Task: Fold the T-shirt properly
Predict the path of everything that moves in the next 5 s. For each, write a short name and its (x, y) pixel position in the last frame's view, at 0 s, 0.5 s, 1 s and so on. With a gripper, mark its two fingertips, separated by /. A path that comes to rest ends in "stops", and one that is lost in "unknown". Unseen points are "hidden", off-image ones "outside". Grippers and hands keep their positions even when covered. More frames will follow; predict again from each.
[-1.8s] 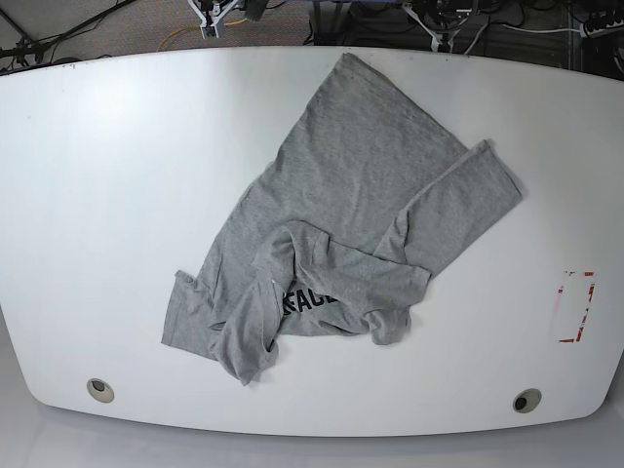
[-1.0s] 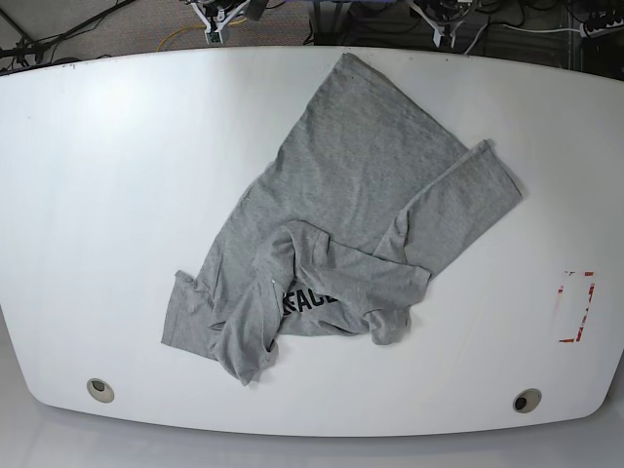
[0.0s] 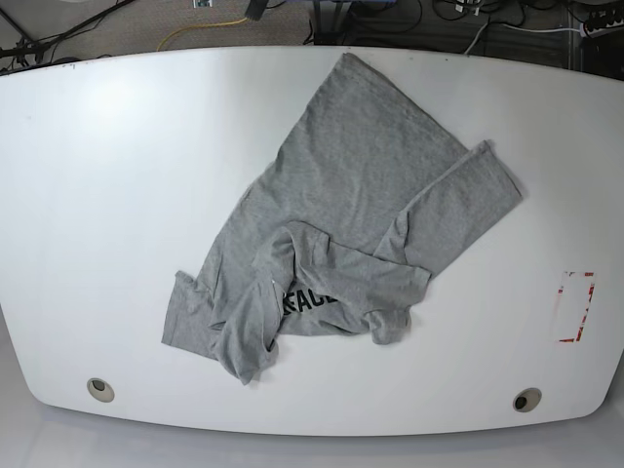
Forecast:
grey T-shirt: (343, 221) (343, 221) (343, 221) (343, 221) (343, 221) (343, 221) (343, 221) (343, 221) (346, 220) (361, 215) (376, 211)
robot's left gripper: (464, 2)/outside outside (516, 12)/(492, 6) (517, 33)/(481, 28) (467, 49)/(434, 45) (440, 87)/(408, 82) (416, 98)/(384, 94) (391, 101)/(360, 95) (374, 102)/(359, 98) (389, 120)/(389, 120) (445, 117)/(444, 117)
robot's right gripper: outside outside (201, 1)/(186, 2) (198, 65)/(183, 67) (198, 106)/(182, 108) (210, 106)/(195, 109) (209, 106)/(194, 110) (209, 110)/(193, 113) (208, 113)/(193, 116) (207, 125)/(191, 128) (202, 175)/(187, 178)

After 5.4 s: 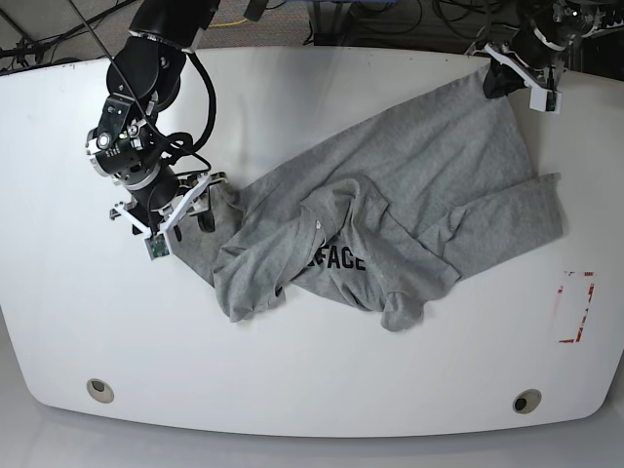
grey T-shirt: (388, 207) (395, 201) (402, 195) (406, 191) (401, 190) (394, 189) (394, 189) (394, 189) (382, 176) (368, 164) (358, 174)
robot's left gripper: (493, 100)/(493, 100) (537, 99)/(536, 98) (541, 98)/(540, 98) (540, 98)/(540, 98) (531, 106)/(530, 106) (531, 106)/(531, 106) (532, 106)/(531, 106) (532, 107)/(531, 107) (518, 114)/(517, 114) (519, 114)/(518, 114) (535, 164)/(534, 164)
robot's right gripper: (205, 233)/(180, 239) (216, 242)/(184, 248) (211, 235)/(183, 239) (228, 234)/(210, 235) (211, 208)/(210, 209) (205, 183)/(195, 185) (225, 205)/(198, 207) (223, 199)/(211, 200) (205, 176)/(204, 176) (180, 120)/(179, 121) (163, 164)/(162, 165)

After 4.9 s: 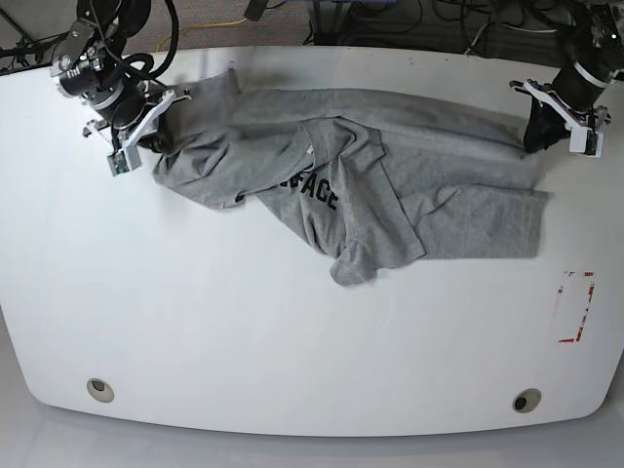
grey T-shirt: (359, 166) (353, 206) (352, 268) (361, 345) (370, 395) (364, 352) (337, 285) (313, 224) (319, 180) (321, 165) (315, 154)
robot's left gripper: (535, 156)/(534, 155) (533, 219)/(532, 218) (536, 314)/(535, 314) (553, 411)/(552, 410) outside (603, 415)/(602, 415) (557, 270)/(557, 269) (540, 157)/(539, 156) (550, 101)/(549, 101) (551, 73)/(550, 73) (553, 91)/(552, 91)
robot's right gripper: (167, 151)/(166, 152) (148, 218)/(147, 218) (150, 309)/(149, 310) (136, 414)/(135, 414) outside (84, 408)/(82, 408) (105, 266)/(104, 267) (123, 170)/(123, 171) (139, 107)/(138, 107) (155, 79)/(154, 79) (149, 100)/(148, 100)

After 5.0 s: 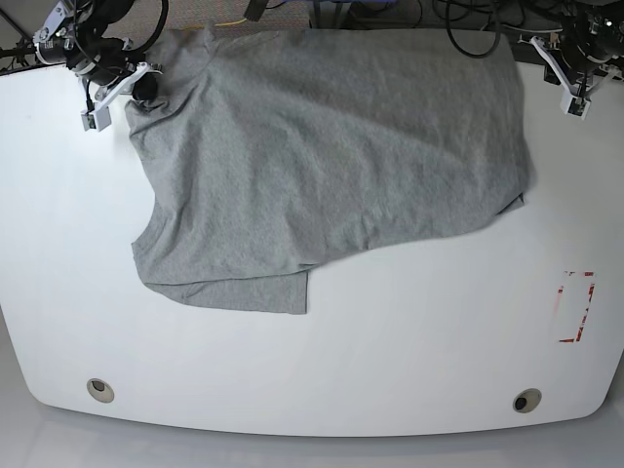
grey T-shirt: (315, 154) (314, 156) (313, 159) (313, 159) (313, 158) (313, 162) (316, 181) (318, 199) stops
robot's left gripper: (553, 90)/(552, 90) (561, 92)/(559, 91) (556, 112)/(529, 105) (553, 149)/(527, 146) (530, 166)/(505, 163) (510, 203)/(509, 203) (512, 258)/(510, 258) (526, 277)/(505, 277) (559, 215)/(530, 212) (557, 136)/(526, 128) (550, 124)/(522, 119)
robot's right gripper: (148, 99)/(147, 99) (150, 111)/(149, 111) (158, 113)/(158, 113) (158, 114)/(157, 114) (157, 115)/(156, 115) (157, 116)/(156, 116) (156, 120)/(156, 120) (162, 148)/(145, 147) (145, 135)/(117, 130) (167, 119)/(147, 111) (175, 119)/(162, 115)

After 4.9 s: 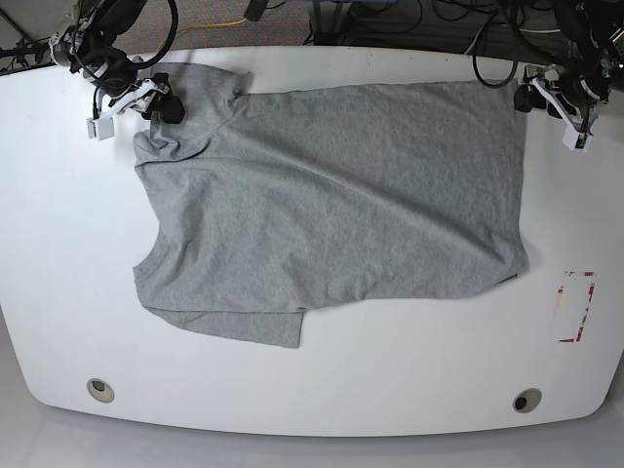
grey T-shirt: (318, 200) (318, 199) (318, 193) (318, 179) (316, 190) (315, 200) (312, 212) (309, 218) stops
robot's left gripper: (551, 122)/(523, 117) (515, 116)/(488, 109) (492, 106)/(489, 106) (510, 96)/(507, 95) (532, 103)/(529, 103) (539, 169)/(536, 168) (522, 217)/(519, 217) (511, 236)/(508, 235) (511, 238)/(482, 229) (530, 211)/(502, 201) (511, 204)/(484, 193)
robot's right gripper: (177, 120)/(160, 115) (179, 119)/(164, 115) (172, 112)/(171, 112) (166, 80)/(165, 80) (172, 76)/(172, 76) (168, 125)/(168, 125) (154, 176)/(153, 176) (165, 196)/(164, 196) (162, 201)/(140, 200) (129, 154)/(106, 152) (157, 146)/(131, 144)

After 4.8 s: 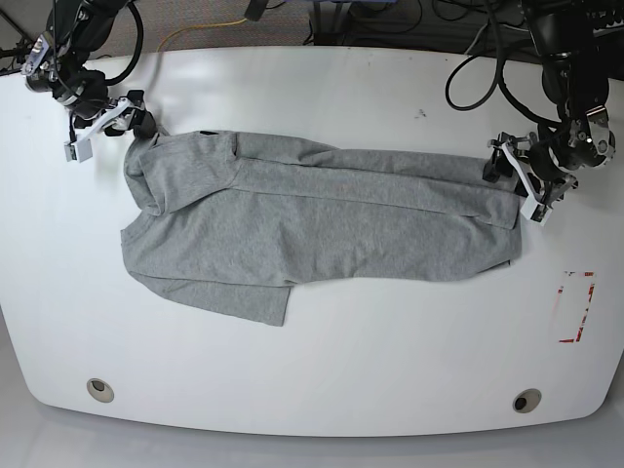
grey T-shirt: (308, 219) (308, 219) (306, 215) (310, 213) (334, 198) (339, 195) (339, 195) (336, 185) (338, 160) (339, 154) (339, 154)
robot's left gripper: (517, 202)/(490, 190) (503, 204)/(490, 198) (508, 198)/(503, 196) (519, 191)/(513, 189) (542, 169)/(534, 165) (575, 179)/(549, 170) (552, 167)/(527, 159) (549, 142)/(525, 133) (559, 112)/(534, 102) (574, 147)/(548, 140) (591, 193)/(565, 188)
robot's right gripper: (147, 140)/(121, 138) (155, 152)/(144, 151) (139, 144)/(136, 144) (117, 146)/(114, 148) (144, 141)/(118, 161) (176, 140)/(148, 154) (162, 148)/(132, 159) (154, 125)/(148, 127) (155, 93)/(148, 96) (168, 107)/(135, 122) (154, 170)/(120, 181)

